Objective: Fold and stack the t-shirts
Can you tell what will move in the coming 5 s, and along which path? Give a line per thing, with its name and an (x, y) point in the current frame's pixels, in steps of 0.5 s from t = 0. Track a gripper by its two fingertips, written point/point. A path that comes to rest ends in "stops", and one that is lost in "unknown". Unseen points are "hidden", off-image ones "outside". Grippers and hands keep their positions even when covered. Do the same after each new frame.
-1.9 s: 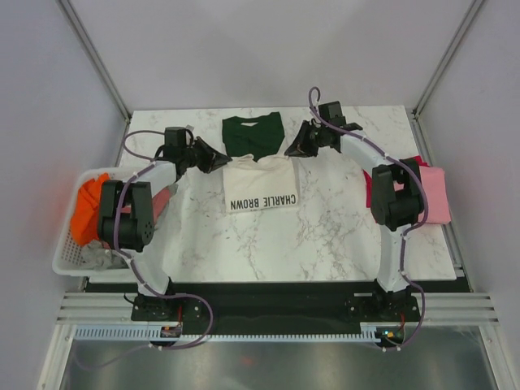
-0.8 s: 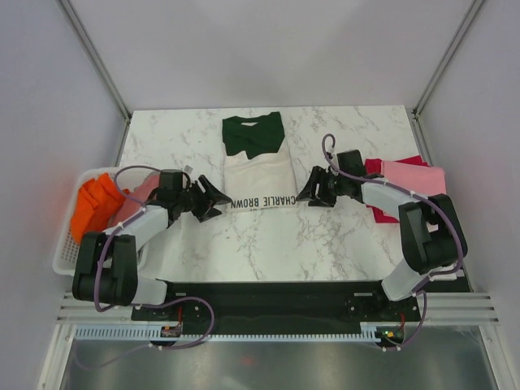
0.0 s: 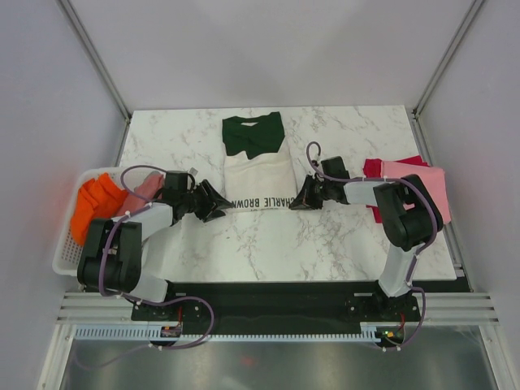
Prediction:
cream and green Charlie Brown t-shirt: (259, 163) (259, 163) (259, 164) (266, 171) (270, 189) (272, 200) (273, 199) (271, 191) (271, 184) stops
robot's left gripper: (224, 213)/(232, 205) (225, 217)/(231, 210) (231, 212)/(231, 212) (236, 211)/(236, 211) (238, 236)/(238, 236) (240, 224)/(240, 224) (234, 195)/(234, 195) (233, 165)/(233, 165) (225, 165)/(238, 150) (229, 176)/(244, 164) (232, 180)/(243, 171)
robot's right gripper: (291, 207)/(291, 207) (291, 208)/(291, 208) (292, 208)/(292, 208) (299, 213)/(299, 213) (310, 231)/(310, 231) (311, 209)/(311, 209) (305, 184)/(305, 184) (297, 161)/(297, 161) (295, 153)/(310, 158) (292, 163)/(308, 167) (288, 164)/(298, 167)

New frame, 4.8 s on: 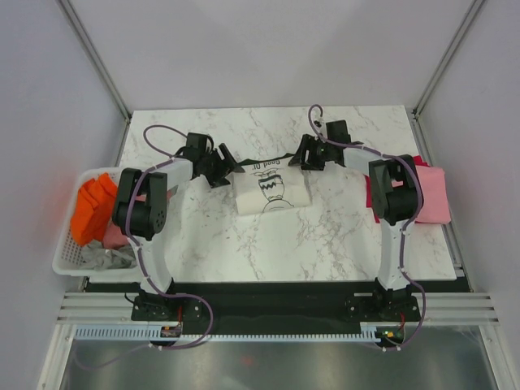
cream and green Charlie Brown t-shirt: (271, 184) (276, 185) (280, 186) (316, 189) (374, 193) (413, 198) (420, 194) (417, 192) stops
robot's left gripper: (230, 182)/(244, 171) (241, 171)/(245, 167) (249, 171)/(249, 171) (274, 165)/(274, 165) (349, 190)/(349, 190) (395, 187)/(395, 187) (403, 177)/(403, 177) (354, 159)/(373, 155) (325, 128)/(346, 123) (227, 180)/(248, 172) (201, 214)/(223, 210)
robot's right gripper: (290, 165)/(301, 168) (288, 162)/(293, 164) (294, 165)/(294, 165) (331, 158)/(331, 158) (407, 167)/(407, 167) (465, 180)/(465, 180) (469, 177)/(469, 177) (439, 155)/(453, 176) (442, 125)/(463, 145) (354, 149)/(377, 156) (332, 194)/(356, 195)

